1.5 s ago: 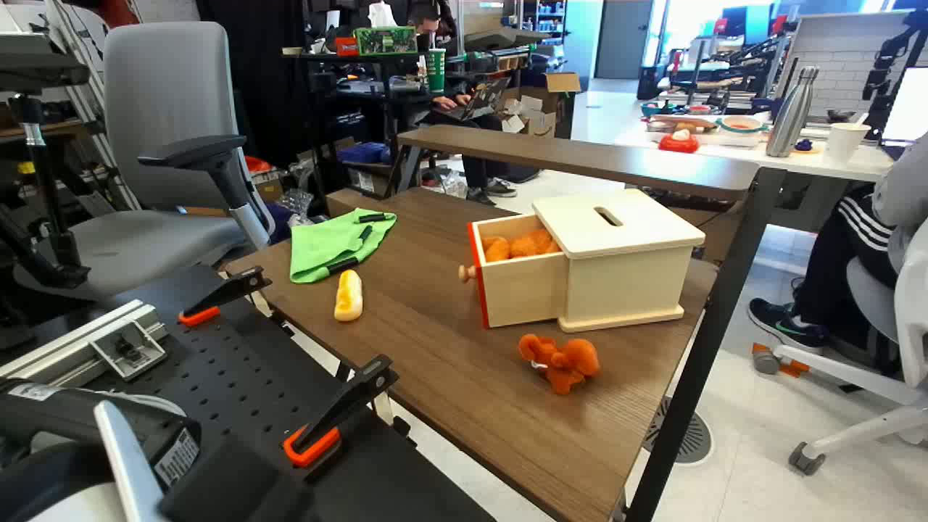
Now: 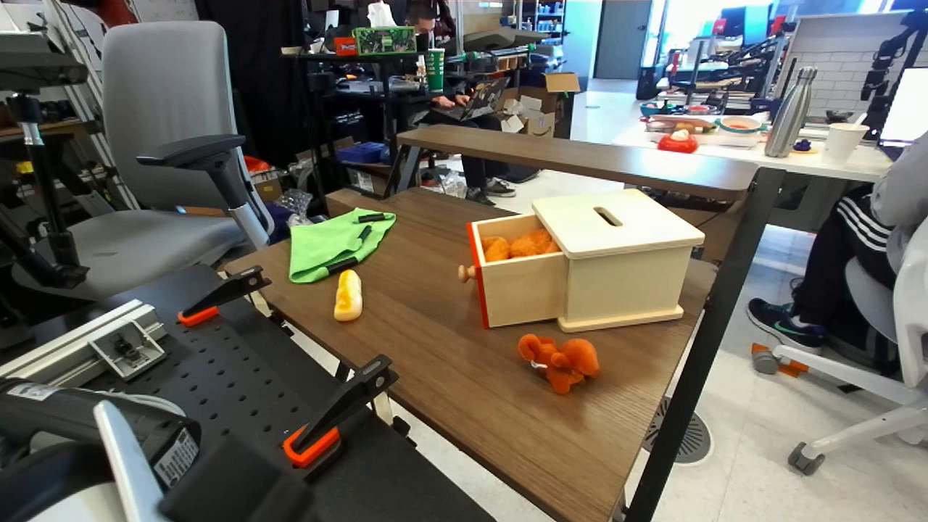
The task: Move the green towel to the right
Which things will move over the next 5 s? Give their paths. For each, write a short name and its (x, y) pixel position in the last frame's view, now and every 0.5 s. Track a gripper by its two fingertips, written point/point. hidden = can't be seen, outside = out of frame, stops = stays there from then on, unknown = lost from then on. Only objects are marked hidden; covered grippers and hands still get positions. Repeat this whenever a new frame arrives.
green towel: (338, 242) (338, 242) (338, 242) (338, 242) (338, 242) (342, 242) (350, 242) (387, 241) (424, 240) (437, 239) (442, 238)
black robot gripper: outside (190, 79)/(256, 89) (241, 150)/(301, 160) (269, 193)/(324, 204) (290, 228)/(341, 236) (305, 236)/(353, 244) (323, 243)/(369, 251) (360, 240)/(405, 249) (398, 237)/(441, 248) (410, 235)/(453, 246) (413, 234)/(455, 244)

